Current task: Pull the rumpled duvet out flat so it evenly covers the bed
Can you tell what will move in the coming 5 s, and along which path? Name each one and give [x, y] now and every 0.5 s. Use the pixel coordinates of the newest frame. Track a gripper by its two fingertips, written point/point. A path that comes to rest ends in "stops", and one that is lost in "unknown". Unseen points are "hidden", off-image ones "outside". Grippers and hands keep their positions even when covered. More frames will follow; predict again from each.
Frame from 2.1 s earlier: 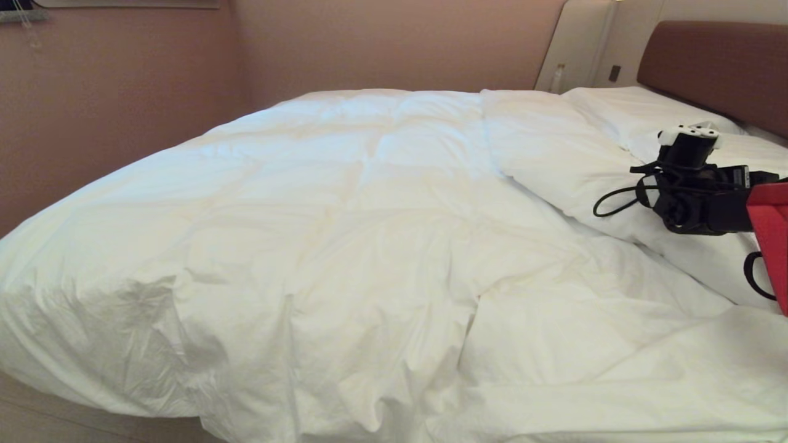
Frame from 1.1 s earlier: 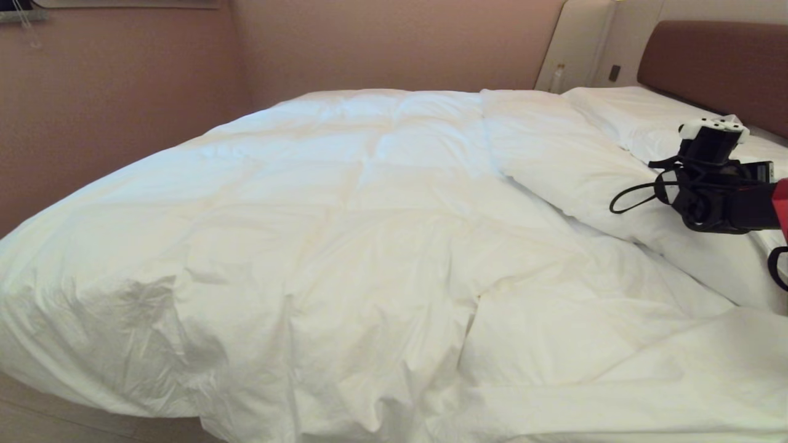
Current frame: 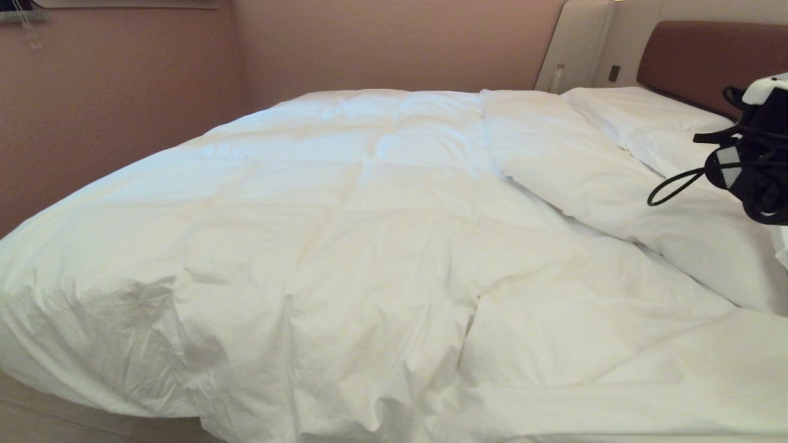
robot's right gripper: outside outside [761, 122]/[761, 122] [724, 110]/[724, 110] [748, 152]/[748, 152] outside outside outside stops

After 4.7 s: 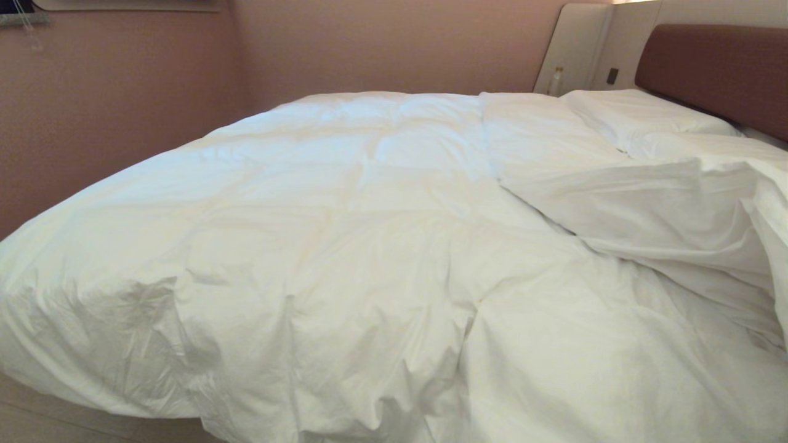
white duvet: [409, 272] [404, 274] [399, 277] [399, 277] [399, 277] [401, 270] [408, 250] stops
robot's right gripper: outside outside outside outside outside outside outside outside outside [676, 277]/[727, 290] [603, 279]/[658, 280]

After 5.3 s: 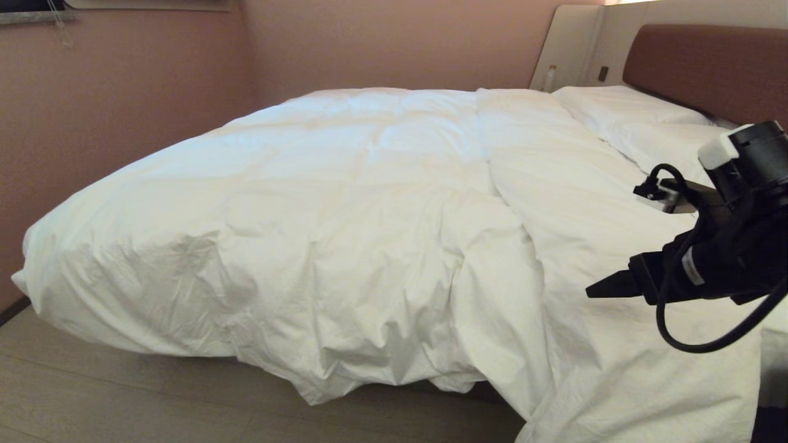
robot's right gripper: [585, 296]/[645, 288] [560, 298]/[622, 286] [547, 307]/[613, 292] [539, 307]/[605, 294] [532, 314]/[600, 299] [540, 311]/[609, 296] [545, 311]/[614, 294] [551, 312]/[600, 300] [574, 306]/[574, 306] [576, 303]/[576, 302] [572, 309]/[573, 309]

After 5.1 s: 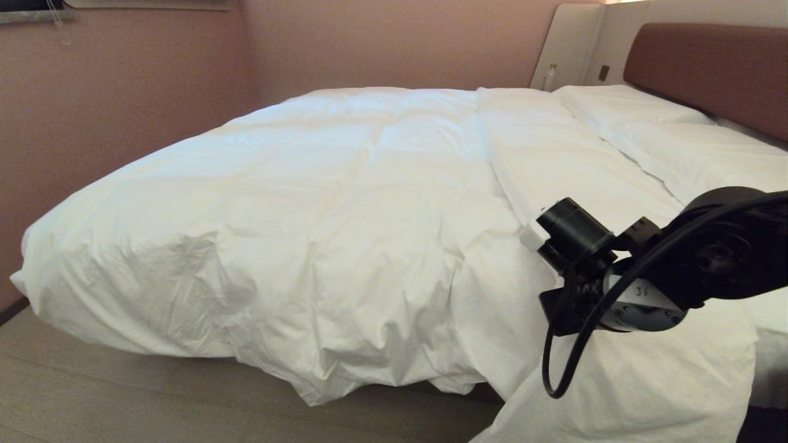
robot's right gripper: [572, 310]/[572, 310] [574, 320]/[574, 320] [568, 329]/[568, 329] [551, 333]/[551, 333] [550, 336]/[550, 336] [563, 330]/[563, 330] [559, 345]/[590, 331] [569, 318]/[627, 299] [670, 251]/[729, 251] [732, 220]/[732, 220] outside

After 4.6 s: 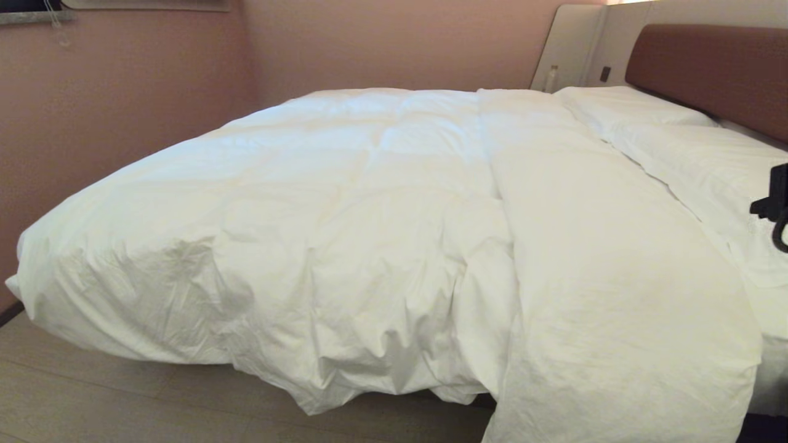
robot's right gripper: [747, 213]/[747, 213] outside outside outside outside outside outside outside outside outside outside

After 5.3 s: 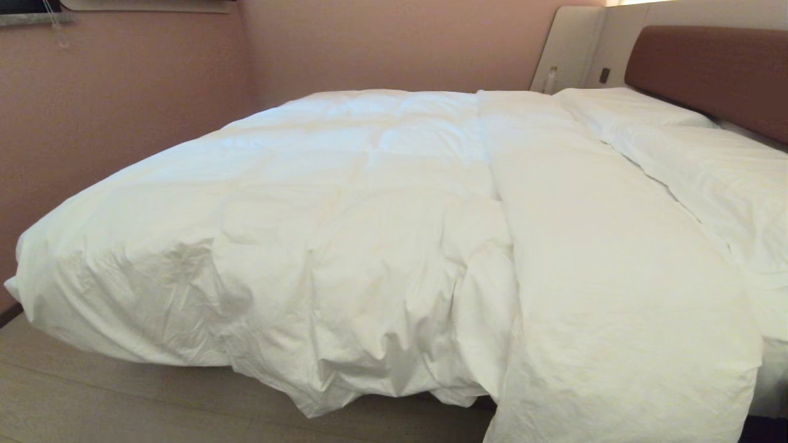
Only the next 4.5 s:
white duvet: [406, 250] [406, 249] [405, 248] [411, 247] [443, 247] [475, 247] [494, 246] stops

